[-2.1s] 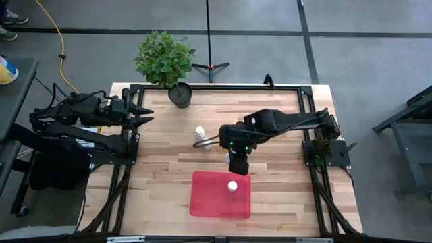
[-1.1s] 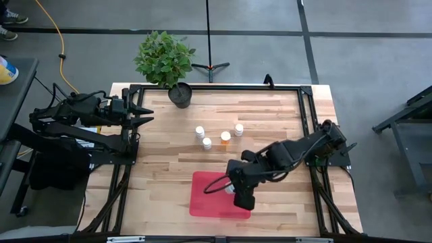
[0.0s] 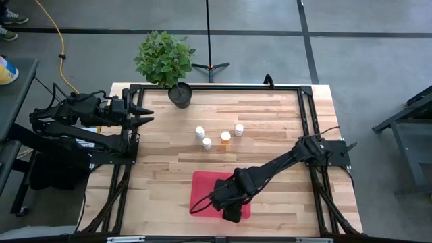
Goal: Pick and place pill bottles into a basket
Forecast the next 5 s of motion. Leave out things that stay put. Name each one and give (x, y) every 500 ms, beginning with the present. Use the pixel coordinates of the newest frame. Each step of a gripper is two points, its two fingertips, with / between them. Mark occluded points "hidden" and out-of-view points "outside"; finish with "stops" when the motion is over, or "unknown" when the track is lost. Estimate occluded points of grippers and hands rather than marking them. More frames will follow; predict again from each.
robot's right gripper: (233, 203)/(235, 196) (232, 202)/(234, 195) (229, 201)/(232, 194) (228, 204)/(230, 198) (228, 205)/(230, 198) (227, 205)/(230, 197) (228, 207)/(231, 196) (230, 206)/(233, 195) (227, 198)/(231, 187) (226, 180)/(230, 169) (232, 162)/(236, 150)

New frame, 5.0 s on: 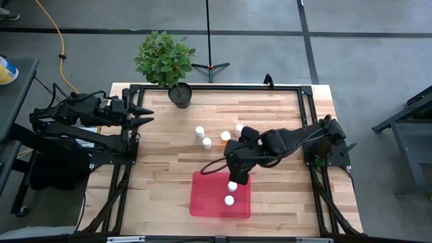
robot's left gripper: (154, 112)/(154, 120) (154, 114)/(154, 121) (154, 114)/(154, 121) (154, 113)/(155, 120) (157, 110)/(158, 117) (160, 107)/(162, 113) (167, 99)/(168, 106) (181, 102)/(181, 111) (188, 105)/(186, 119) (196, 110)/(194, 124) (198, 114)/(196, 127)
robot's right gripper: (232, 162)/(236, 150) (242, 141)/(245, 129) (260, 126)/(264, 114) (269, 139)/(272, 131) (275, 134)/(277, 126) (274, 130)/(277, 123) (274, 131)/(277, 124) (276, 136)/(279, 128) stops

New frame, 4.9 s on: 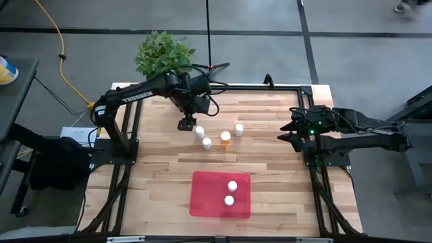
robot's left gripper: (198, 113)/(195, 126) (201, 117)/(198, 130) (201, 120)/(199, 132) (201, 123)/(199, 135) (200, 123)/(198, 135) (201, 122)/(199, 135) (201, 123)/(199, 135) (200, 125)/(199, 136) (201, 125)/(200, 135) (200, 129)/(200, 136) (200, 129)/(200, 136)

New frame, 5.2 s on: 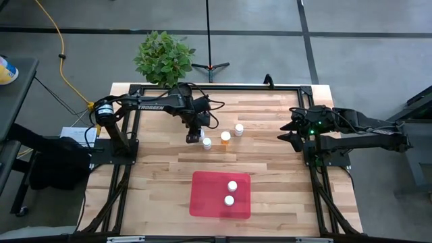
white pill bottle: (200, 134) (198, 130) (194, 128) (192, 126) (193, 128) (195, 133) (199, 140) (207, 159) (211, 176) (209, 182) (209, 181)
robot's left gripper: (200, 128)/(200, 135) (198, 125)/(198, 132) (195, 125)/(194, 132) (192, 120)/(192, 128) (191, 122)/(192, 130) (194, 127)/(194, 135) (197, 135)/(197, 143) (203, 153)/(201, 161) (208, 169)/(207, 178) (209, 177)/(209, 185) (208, 175)/(208, 183)

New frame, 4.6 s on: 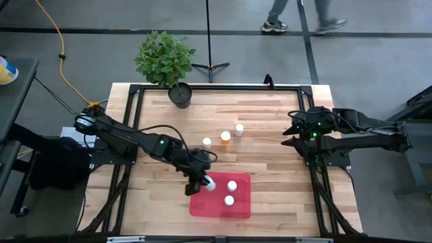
white pill bottle: (208, 182) (209, 181) (211, 180) (210, 181) (210, 180) (211, 178) (214, 181) (216, 183) (218, 184) stops
robot's left gripper: (207, 177)/(207, 185) (210, 174)/(210, 183) (210, 174)/(210, 183) (209, 176)/(209, 184) (209, 176)/(208, 184) (210, 174)/(208, 182) (215, 177)/(213, 185) (217, 179)/(215, 187) (220, 179)/(218, 188) (221, 179)/(219, 189) (222, 175)/(219, 189)

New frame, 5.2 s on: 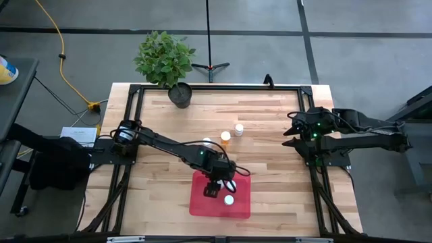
robot's left gripper: (223, 174)/(220, 188) (224, 168)/(221, 183) (222, 160)/(220, 176) (217, 135)/(217, 151) (203, 110)/(206, 126) (195, 111)/(198, 126) (192, 127)/(194, 140) (194, 127)/(195, 140) (188, 128)/(188, 140) (189, 131)/(190, 142) (194, 134)/(195, 142)
robot's right gripper: (282, 144)/(283, 136) (282, 144)/(283, 136) (281, 144)/(283, 135) (281, 143)/(283, 135) (281, 143)/(282, 134) (280, 141)/(282, 133) (280, 141)/(282, 133) (279, 140)/(282, 132) (279, 139)/(282, 132) (279, 139)/(282, 131) (277, 137)/(280, 130)

